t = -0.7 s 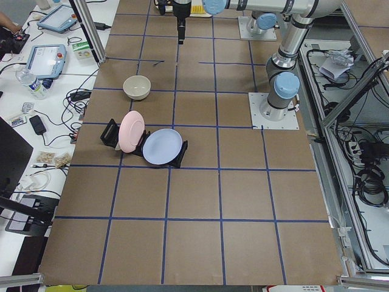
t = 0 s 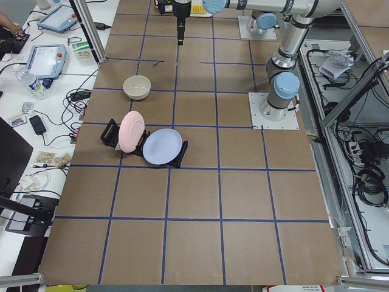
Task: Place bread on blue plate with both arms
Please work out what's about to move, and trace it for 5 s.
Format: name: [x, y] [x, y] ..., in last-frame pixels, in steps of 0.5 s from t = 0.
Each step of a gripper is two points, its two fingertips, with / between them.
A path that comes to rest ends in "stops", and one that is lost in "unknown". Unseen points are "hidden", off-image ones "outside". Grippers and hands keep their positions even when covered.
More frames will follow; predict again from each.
blue plate: [162, 147] [162, 147] [162, 147] [162, 147] [162, 147] [162, 147] [162, 147] [162, 147] [163, 147] [165, 146] [170, 135]
left gripper: [180, 45]/[181, 43] [181, 46]/[181, 44] [181, 48]/[182, 45] [181, 53]/[182, 50] [181, 76]/[183, 71] [176, 107]/[180, 103] [174, 135]/[177, 131] [175, 152]/[177, 148] [176, 167]/[177, 163] [177, 165]/[178, 163] [181, 153]/[182, 151]

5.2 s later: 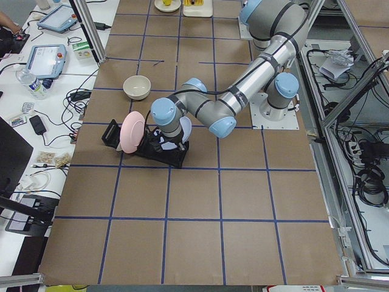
blue plate: [172, 132] [173, 98] [174, 64] [176, 52] [179, 57] stops
yellow ridged bread: [193, 1] hidden hidden hidden [181, 7] [181, 21] [180, 43] [181, 49] [182, 55] stops
left gripper: [182, 150]/[183, 147] [179, 114]/[179, 111] [175, 78]/[175, 76] [174, 64]/[174, 62] [174, 68]/[175, 65] [177, 63]/[177, 59] [180, 53]/[181, 49] [182, 49]/[182, 46] [183, 46]/[184, 42] stops
right gripper: [193, 4]/[193, 1] outside outside outside [181, 10]/[181, 6] [180, 24]/[180, 21] [179, 46]/[179, 42] [180, 52]/[180, 47] [180, 57]/[180, 53] [181, 52]/[181, 48] [181, 44]/[181, 41]

